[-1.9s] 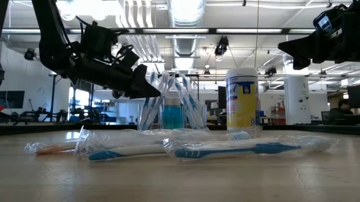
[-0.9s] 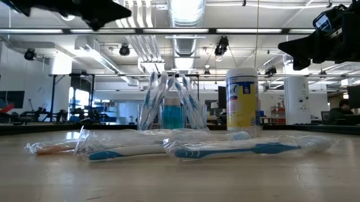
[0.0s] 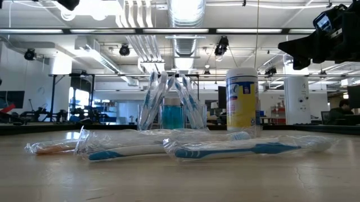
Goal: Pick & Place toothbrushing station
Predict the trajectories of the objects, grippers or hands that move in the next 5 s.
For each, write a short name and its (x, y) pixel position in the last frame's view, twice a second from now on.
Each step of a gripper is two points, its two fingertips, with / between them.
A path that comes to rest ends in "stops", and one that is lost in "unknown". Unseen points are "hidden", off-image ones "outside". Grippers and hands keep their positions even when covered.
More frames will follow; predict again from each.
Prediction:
wrapped orange toothbrush: (97, 143) (97, 143) (97, 143) (97, 143) (97, 143) (97, 143) (97, 143) (97, 143) (98, 142) (110, 126) (135, 62)
robot's left gripper: outside (89, 11)/(89, 11) (89, 33)/(89, 33) (89, 38)/(89, 38) outside (140, 57)/(140, 53) (145, 107)/(149, 100) (139, 141)/(144, 143) (138, 152)/(141, 157) (141, 146)/(141, 147) (158, 59)/(158, 59)

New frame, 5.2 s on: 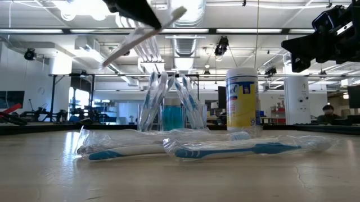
wrapped orange toothbrush: (145, 36) (162, 20) (192, 5) (228, 12) (235, 23) (236, 35) (237, 41) (238, 44) (239, 47) (221, 57) (203, 67)
robot's left gripper: (161, 27)/(161, 27) outside outside outside (242, 2)/(242, 2) (243, 16)/(243, 16) (242, 19)/(242, 19) (242, 21)/(243, 20) (197, 11)/(197, 6) (118, 35)/(118, 34) (106, 57)/(106, 56)
robot's right gripper: (282, 44)/(282, 44) (284, 34)/(282, 35) (288, 13)/(276, 23) (278, 10)/(265, 22) (259, 10)/(248, 22) (250, 5)/(238, 18) (242, 10)/(236, 16) (240, 17)/(239, 17) (241, 22)/(241, 22) (238, 24)/(238, 25) (199, 34)/(199, 34)

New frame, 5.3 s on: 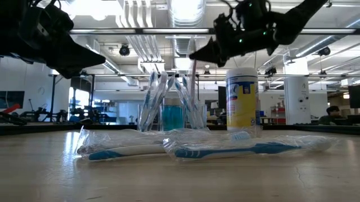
wrapped orange toothbrush: (192, 73) (193, 91) (193, 97) (187, 97) (187, 97) (188, 98) (189, 99) (192, 100) stops
robot's left gripper: (105, 58)/(105, 58) (105, 59)/(104, 58) (104, 59)/(104, 59) (105, 57)/(105, 57) (105, 58)/(105, 57) (105, 60)/(105, 59) (105, 61)/(104, 60) (105, 59)/(105, 59) (105, 56)/(105, 55) (106, 54)/(106, 53) (103, 39)/(102, 38)
robot's right gripper: (190, 55)/(190, 55) (186, 84)/(186, 84) (187, 84)/(187, 85) (193, 60)/(195, 64) (196, 44)/(196, 47) (175, 46)/(175, 46) (168, 74)/(168, 74) (183, 74)/(183, 74) (195, 68)/(195, 68) outside outside

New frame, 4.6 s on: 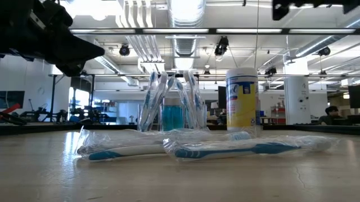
wrapped gray toothbrush: (143, 141) (143, 141) (143, 141) (143, 141) (143, 141) (143, 141) (143, 141) (143, 141) (143, 141) (141, 117) (138, 77)
robot's left gripper: (104, 51)/(104, 49) (103, 38)/(102, 38) (108, 42)/(107, 42) (110, 43)/(109, 43) (106, 23)/(106, 22) (150, 14)/(150, 14) (183, 60)/(189, 56) (185, 122)/(203, 128) (180, 141)/(195, 151) (190, 151)/(191, 151) (186, 82)/(186, 82)
robot's right gripper: outside (295, 1)/(295, 2) (289, 20)/(289, 20) (281, 42)/(281, 42) (290, 32)/(290, 32) stops

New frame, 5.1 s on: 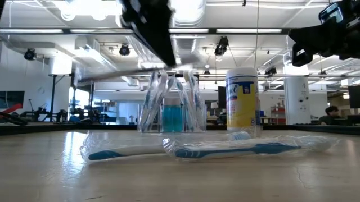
wrapped gray toothbrush: (138, 70) (98, 35) (88, 26) (78, 30) (77, 26) (93, 14) (110, 1) (147, 36) (158, 70) (155, 95) (155, 97)
robot's left gripper: (176, 63)/(176, 63) (122, 11)/(122, 11) outside (79, 10)/(79, 10) (74, 13)/(74, 13) (86, 16)/(86, 16) outside (163, 14)/(163, 14) (163, 51)/(163, 51) (162, 77)/(162, 77) (160, 92)/(160, 92)
robot's right gripper: (290, 33)/(290, 33) (290, 33)/(290, 33) (290, 33)/(290, 33) (290, 31)/(290, 32) (289, 33)/(289, 33) (289, 33)/(288, 33) (288, 31)/(288, 31) (288, 29)/(288, 29) (288, 32)/(288, 32) (288, 37)/(287, 37) (287, 41)/(287, 41)

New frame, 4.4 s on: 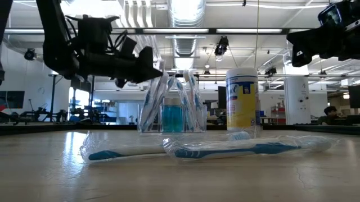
robot's left gripper: (163, 73)/(163, 73) (160, 90)/(160, 90) (159, 92)/(160, 91) (157, 86)/(162, 84) (134, 43)/(136, 40) (120, 34)/(120, 34) outside outside (80, 4)/(80, 4) (86, 25)/(85, 24) (87, 33)/(86, 32)
robot's right gripper: (288, 36)/(288, 36) (287, 40)/(287, 40) (287, 42)/(286, 42) (287, 42)/(286, 42) (287, 42)/(286, 42) (287, 38)/(286, 39) (286, 50)/(286, 50) (286, 29)/(286, 29) (288, 20)/(287, 21) stops

